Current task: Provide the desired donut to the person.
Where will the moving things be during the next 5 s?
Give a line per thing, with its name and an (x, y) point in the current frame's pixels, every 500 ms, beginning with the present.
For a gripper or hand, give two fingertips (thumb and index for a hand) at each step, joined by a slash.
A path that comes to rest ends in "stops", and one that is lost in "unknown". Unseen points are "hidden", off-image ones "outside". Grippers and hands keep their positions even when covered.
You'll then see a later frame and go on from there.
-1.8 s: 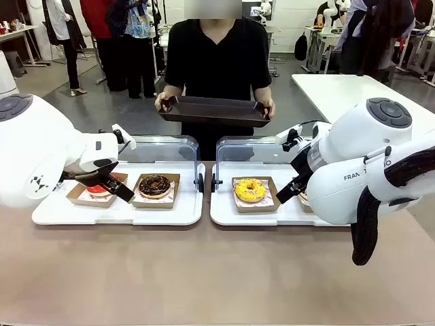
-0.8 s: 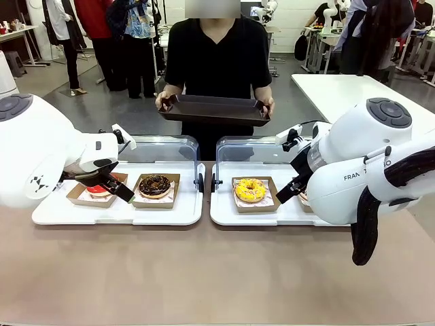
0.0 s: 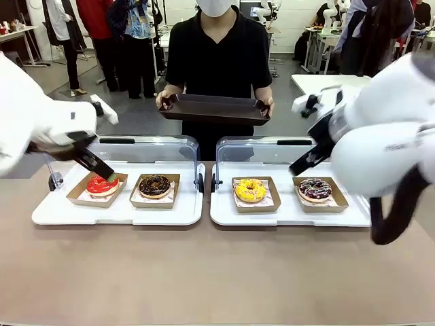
hand on the left: (159, 106)/(166, 107) (159, 106)/(165, 107) (158, 106)/(165, 107) (158, 105)/(164, 107) (157, 105)/(164, 106) (157, 105)/(164, 106) (158, 104)/(165, 105) (158, 104)/(165, 105) (147, 86)/(147, 82) (136, 67)/(129, 59) (147, 99)/(143, 117)
hand on the right: (271, 112)/(264, 111) (271, 109)/(264, 110) (271, 107)/(264, 108) (272, 107)/(264, 107) (271, 107)/(264, 106) (271, 107)/(264, 106) (271, 108)/(264, 107) (271, 108)/(264, 107) (271, 104)/(265, 106) (270, 101)/(265, 106) (267, 96)/(263, 104)
robot's left gripper: (115, 182)/(92, 166) (78, 143)/(54, 124) (76, 139)/(51, 120) (74, 134)/(53, 117) (41, 107)/(42, 102) outside outside outside stops
robot's right gripper: (315, 161)/(290, 176) (346, 133)/(317, 151) (346, 132)/(317, 149) (351, 125)/(325, 138) (375, 116)/(376, 117) (414, 120)/(425, 119) outside outside outside stops

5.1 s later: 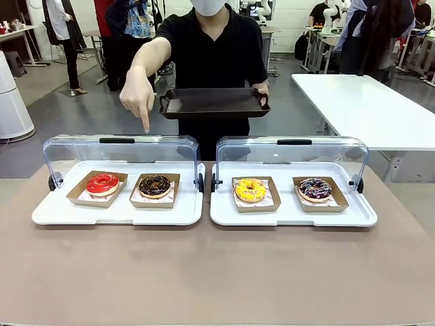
black serving tray: (215, 103) (208, 104) (204, 105) (202, 106) (207, 106) (213, 105) stops
hand on the left: (150, 109)/(148, 132) (152, 111)/(152, 135) (153, 109)/(153, 133) (154, 107)/(153, 131) (156, 106)/(155, 130) (160, 107)/(158, 130) (159, 110)/(156, 133) (158, 112)/(156, 134) (158, 111)/(156, 134) stops
hand on the right: (266, 95)/(262, 104) (257, 95)/(254, 104) (253, 97)/(250, 105) (251, 97)/(248, 105) (258, 98)/(255, 107) (264, 99)/(260, 108) (268, 101)/(263, 108) stops
robot's left gripper: outside outside outside outside outside/(8, 96) (50, 169)/(74, 144) (89, 204)/(107, 178) (113, 204)/(125, 180) (113, 204)/(126, 181) (114, 204)/(126, 181) (122, 209)/(134, 188)

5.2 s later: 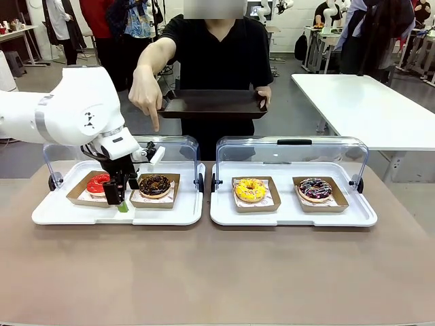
chocolate sprinkle donut in a cardboard box: (155, 190) (155, 190) (155, 190) (155, 190) (154, 192) (153, 192) (139, 182) (126, 154) (121, 145) (120, 145) (121, 141)
black serving tray: (214, 105) (214, 105) (213, 105) (213, 105) (213, 105) (213, 105) (213, 105) (213, 106) (212, 106) (210, 110) (208, 115)
hand on the left: (159, 108)/(157, 131) (159, 109)/(157, 132) (159, 110)/(156, 133) (159, 111)/(157, 134) (159, 111)/(157, 134) (159, 110)/(156, 133) (162, 100)/(159, 121) (156, 91)/(153, 103) (152, 99)/(156, 104) (149, 107)/(157, 110) (141, 110)/(150, 115)
hand on the right: (268, 103)/(262, 105) (267, 104)/(262, 105) (267, 105)/(262, 105) (267, 106)/(262, 106) (268, 106)/(262, 106) (268, 107)/(262, 106) (268, 107)/(262, 106) (270, 107)/(264, 107) (271, 108)/(264, 109) (271, 110)/(265, 113) (273, 112)/(266, 118)
robot's left gripper: (124, 211)/(136, 191) (128, 217)/(139, 198) (132, 218)/(138, 207) (135, 212)/(137, 209) (136, 212)/(137, 210) (136, 209)/(137, 209) (115, 192)/(116, 191) (92, 157)/(92, 156) stops

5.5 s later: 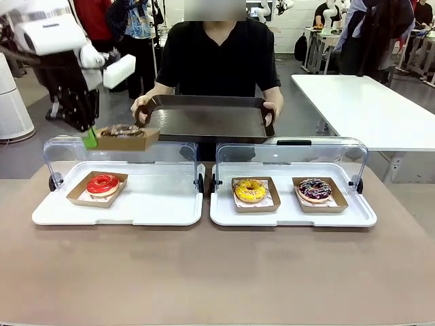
chocolate sprinkle donut in a cardboard box: (122, 138) (139, 121) (156, 105) (163, 104) (163, 110) (161, 111) (158, 112) (158, 112) (162, 108) (173, 104) (180, 106)
black serving tray: (205, 120) (204, 119) (202, 118) (200, 118) (198, 117) (196, 117) (193, 117) (193, 117) (197, 113) (206, 109) (211, 110)
hand on the left: (134, 114)/(143, 120) (133, 114)/(142, 120) (132, 114)/(140, 119) (130, 113)/(139, 119) (128, 112)/(137, 118) (127, 111)/(135, 118) (123, 111)/(132, 117) (123, 112)/(131, 117) (129, 110)/(137, 114) (143, 107)/(151, 109) (152, 108)/(160, 110)
hand on the right: (274, 115)/(268, 122) (273, 114)/(267, 122) (272, 113)/(266, 121) (271, 112)/(264, 121) (268, 111)/(262, 120) (266, 110)/(261, 120) (263, 109)/(257, 119) (263, 108)/(257, 118) (264, 105)/(259, 115) (266, 101)/(262, 111) (268, 103)/(264, 112)
robot's left gripper: (92, 148)/(92, 148) (117, 102)/(117, 102) (138, 102)/(138, 102) (145, 110)/(145, 110) (141, 118)/(149, 108) (139, 118)/(149, 106) (138, 117)/(149, 104) (135, 116)/(146, 103) (78, 132)/(98, 116) (48, 170)/(71, 146) (49, 170)/(72, 147)

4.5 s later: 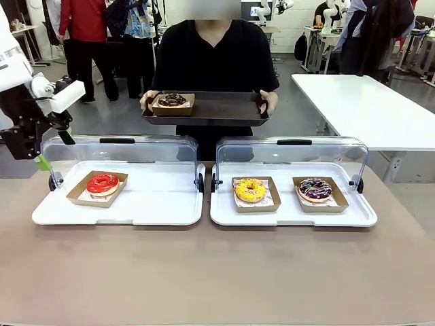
chocolate sprinkle donut in a cardboard box: (173, 104) (180, 106) (182, 107) (182, 107) (183, 106) (183, 106) (181, 105) (180, 105) (175, 105) stops
hand on the left: (143, 107)/(151, 109) (152, 108)/(160, 110) (153, 109)/(161, 110) (154, 110)/(162, 111) (154, 111)/(161, 110) (118, 78)/(111, 71) (94, 93)/(86, 105) (86, 108)/(79, 130) stops
robot's left gripper: (48, 170)/(71, 146) (49, 170)/(72, 147) (44, 153)/(67, 132) outside/(11, 121) outside outside outside outside outside outside outside/(20, 155)

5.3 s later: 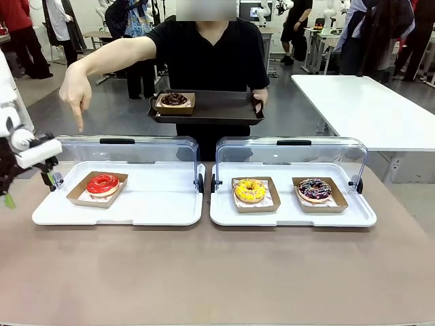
hand on the left: (84, 109)/(81, 131) (88, 107)/(84, 129) (90, 107)/(86, 130) (89, 109)/(85, 131) (88, 110)/(84, 132) (87, 110)/(83, 132) (87, 111)/(82, 132) (88, 111)/(83, 133) (92, 111)/(86, 129) (98, 111)/(90, 122) (105, 111)/(94, 115)
robot's left gripper: (9, 204)/(47, 185) (29, 214)/(61, 195) (29, 214)/(61, 195) (40, 216)/(69, 196) (51, 214)/(76, 195) (51, 214)/(74, 193) (56, 215)/(77, 195) (57, 215)/(78, 195) (69, 208)/(76, 201) (73, 210)/(75, 207) (74, 207)/(75, 207)

